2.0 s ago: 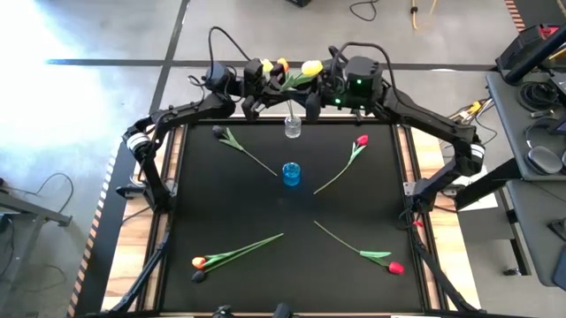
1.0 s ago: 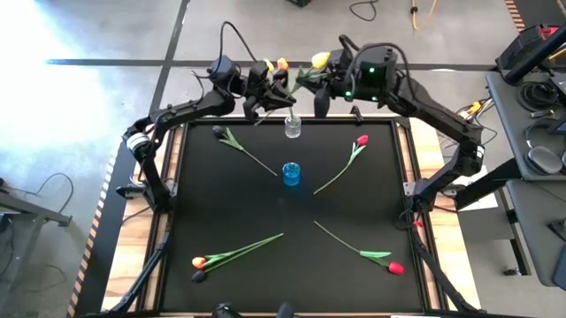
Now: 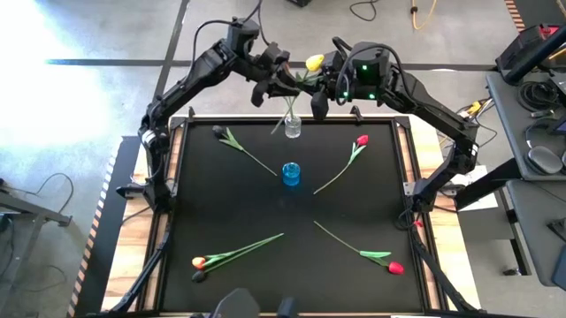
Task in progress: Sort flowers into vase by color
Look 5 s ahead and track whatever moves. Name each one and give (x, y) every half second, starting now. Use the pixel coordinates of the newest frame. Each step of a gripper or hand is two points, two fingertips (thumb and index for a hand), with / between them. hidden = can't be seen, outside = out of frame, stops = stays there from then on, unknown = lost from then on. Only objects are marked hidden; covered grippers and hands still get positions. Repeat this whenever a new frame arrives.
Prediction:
yellow tulip: (299, 90) (299, 89) (299, 88) (297, 85) (295, 85) (271, 79) (238, 85) (254, 85) (271, 85) (284, 85) (291, 86)
hand on the left: outside outside outside outside outside outside outside outside (275, 301)/(262, 299) (286, 302)/(280, 290) (288, 299)/(287, 284)
robot's left gripper: (301, 90)/(298, 95) (300, 95)/(298, 98) (299, 95)/(299, 95) (296, 92)/(296, 92) (293, 92)/(293, 92) (268, 88)/(268, 88) (242, 96)/(242, 96) (255, 94)/(255, 94) (279, 84)/(279, 84) (294, 85)/(294, 85) (298, 85)/(298, 85)
robot's right gripper: (296, 85)/(296, 85) (296, 84)/(296, 83) (297, 82)/(297, 82) (308, 79)/(311, 72) (310, 88)/(314, 78) (315, 90)/(318, 80) (310, 93)/(313, 83) (309, 93)/(312, 84) (309, 90)/(312, 81) stops

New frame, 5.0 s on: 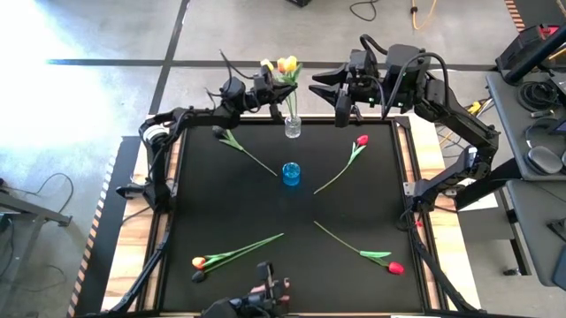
yellow tulip: (291, 86) (294, 89) (294, 92) (294, 99) (294, 104) (297, 107) (299, 117) stops
hand on the left: (288, 299)/(287, 284) (287, 297)/(285, 283) (284, 297)/(284, 283) (282, 296)/(281, 282) (281, 294)/(279, 279) (272, 297)/(265, 287) (260, 307)/(251, 296) (247, 316)/(236, 312) outside outside outside
robot's left gripper: (298, 85)/(298, 85) (299, 90)/(299, 90) (299, 94)/(300, 95) (299, 98)/(299, 100) (298, 97)/(299, 102) (293, 101)/(295, 106) (286, 104)/(288, 109) (276, 101)/(277, 106) (250, 126)/(250, 126) (221, 143)/(221, 143) (208, 148)/(208, 148)
robot's right gripper: (310, 87)/(313, 80) (310, 87)/(313, 80) (310, 87)/(313, 80) (310, 87)/(313, 80) (310, 87)/(313, 80) (310, 87)/(313, 80) (310, 90)/(313, 82) (311, 92)/(313, 84) (302, 119)/(303, 112) (278, 174)/(278, 169) (256, 224)/(256, 219)

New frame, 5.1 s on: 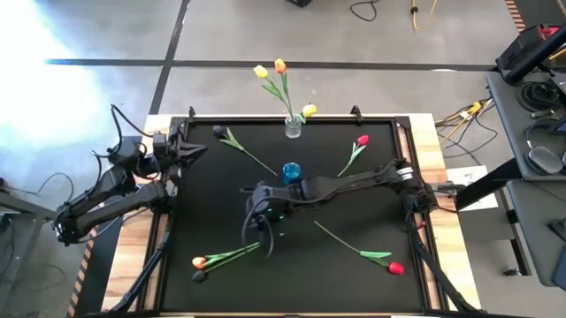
orange tulip: (233, 253) (233, 253) (233, 253) (233, 253) (233, 248) (232, 219) (236, 185) (233, 159) (235, 120) (236, 93) (231, 85)
robot's left gripper: (208, 149)/(208, 149) (210, 151)/(210, 151) (211, 152)/(211, 152) (211, 153)/(211, 153) (210, 152)/(210, 152) (203, 145)/(203, 145) (172, 129)/(172, 129) (168, 120)/(168, 120) (195, 108)/(195, 108) (225, 98)/(226, 101) (229, 82)/(229, 87)
robot's right gripper: (252, 226)/(252, 220) (237, 246)/(237, 236) (243, 252)/(243, 246) (246, 248)/(246, 243) (248, 245)/(248, 244) (247, 221)/(247, 221) (252, 191)/(252, 191) (251, 166)/(251, 166) (258, 131)/(258, 131) (264, 99)/(264, 99) (250, 99)/(250, 99)

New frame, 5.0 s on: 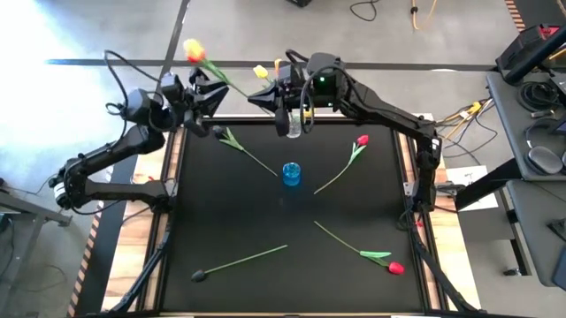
orange tulip: (231, 85) (233, 88) (236, 90) (249, 95) (251, 94) (276, 73) (306, 47) (315, 43) (309, 56) (302, 67) (296, 77)
robot's left gripper: (229, 82)/(229, 87) (234, 77)/(234, 78) (241, 83)/(241, 83) (258, 91)/(258, 91) (261, 92)/(261, 92) (258, 90)/(257, 98) (252, 91)/(251, 100) (250, 94)/(250, 103) (243, 92)/(243, 100) stops
robot's right gripper: (250, 99)/(250, 99) (247, 102)/(247, 102) (254, 104)/(256, 97) (252, 107)/(254, 100) (254, 101)/(254, 101) (279, 67)/(279, 67) (317, 40)/(317, 40) (324, 45)/(324, 45) (318, 61)/(318, 61) (299, 68)/(299, 68) (293, 77)/(293, 77)

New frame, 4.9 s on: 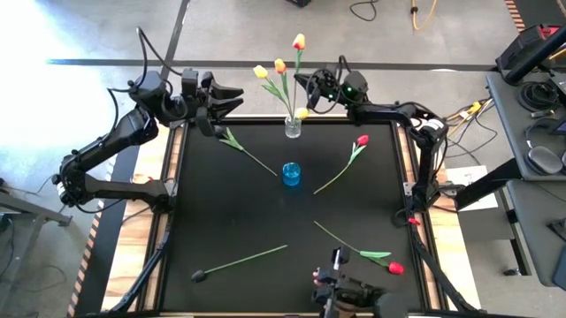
orange tulip: (296, 75) (293, 84) (290, 90) (287, 95) (285, 100) stops
red tulip: (347, 164) (347, 164) (347, 164) (347, 164) (347, 164) (347, 164) (347, 164) (347, 164) (347, 164) (343, 156) (331, 117)
hand on the right: (316, 283)/(315, 274) (314, 284)/(313, 274) (319, 289)/(317, 279) (324, 295)/(322, 285) (328, 299)/(325, 289) outside outside outside outside outside outside
robot's left gripper: (243, 93)/(243, 100) (242, 93)/(242, 101) (240, 93)/(240, 101) (240, 93)/(240, 101) (241, 96)/(241, 103) (241, 119)/(241, 119) (227, 120)/(227, 120) (221, 117)/(221, 117) (221, 118)/(221, 118) (215, 124)/(215, 124) (212, 123)/(212, 123)
robot's right gripper: (295, 74)/(295, 74) (291, 81)/(291, 81) (286, 89)/(286, 88) (286, 93)/(287, 87) (297, 90)/(299, 85) (321, 100)/(321, 100) (342, 138)/(342, 138) (353, 160)/(358, 162) (346, 160)/(354, 162) (348, 156)/(349, 156) (338, 112)/(338, 112)

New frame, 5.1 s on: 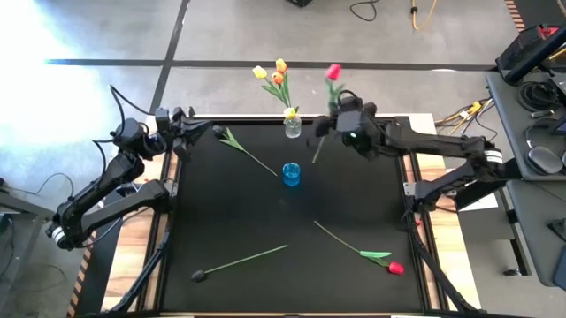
red tulip: (328, 110) (291, 127) (278, 131) (276, 135) (279, 141) (282, 143) stops
robot's left gripper: (211, 123)/(211, 123) (210, 123)/(210, 123) (205, 129)/(205, 129) (200, 132)/(200, 132) (201, 134)/(201, 134) (201, 134)/(201, 134) (201, 134)/(201, 134) (199, 134)/(199, 134) (188, 134)/(188, 134) (189, 135)/(189, 135) (210, 136)/(210, 136)
robot's right gripper: (331, 104)/(331, 104) (281, 123)/(281, 123) (269, 127)/(269, 127) (270, 130)/(270, 130) (275, 137)/(275, 137) (282, 137)/(283, 137) (278, 140)/(282, 136) (268, 148)/(274, 141) (242, 141)/(247, 135) (242, 142)/(248, 134) (315, 111)/(315, 111)

